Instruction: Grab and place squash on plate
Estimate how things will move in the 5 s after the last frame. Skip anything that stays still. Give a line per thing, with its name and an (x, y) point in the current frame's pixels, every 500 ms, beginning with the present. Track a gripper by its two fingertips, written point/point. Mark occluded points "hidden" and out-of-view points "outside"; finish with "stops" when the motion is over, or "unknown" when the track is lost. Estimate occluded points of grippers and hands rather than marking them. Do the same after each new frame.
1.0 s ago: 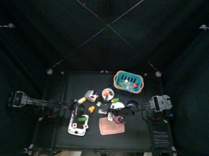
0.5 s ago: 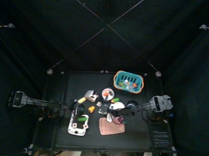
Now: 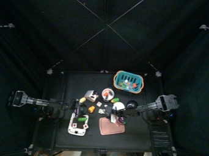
yellow toy squash: (91, 109) (91, 109) (91, 109) (91, 109) (91, 109) (91, 109) (91, 109) (91, 109) (93, 110) (96, 113) (100, 119)
robot's left gripper: (89, 108)/(87, 116) (90, 109)/(89, 116) (91, 111)/(91, 118) (88, 106)/(90, 113) (89, 107)/(92, 114) (89, 106)/(93, 113) (91, 107)/(95, 113) (92, 107)/(95, 113) (93, 108)/(96, 114) (96, 110)/(98, 117) (101, 119)/(100, 126)
robot's right gripper: (106, 118)/(107, 111) (108, 114)/(109, 107) (111, 113)/(112, 106) (113, 113)/(113, 107) stops

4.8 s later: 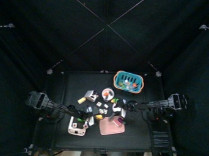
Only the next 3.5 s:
yellow toy squash: (99, 117) (104, 124) (105, 124) stops
robot's left gripper: (99, 115)/(100, 122) (105, 122)/(104, 129) (106, 123)/(106, 129) (106, 122)/(106, 129) (106, 122)/(106, 129) (106, 121)/(106, 128) stops

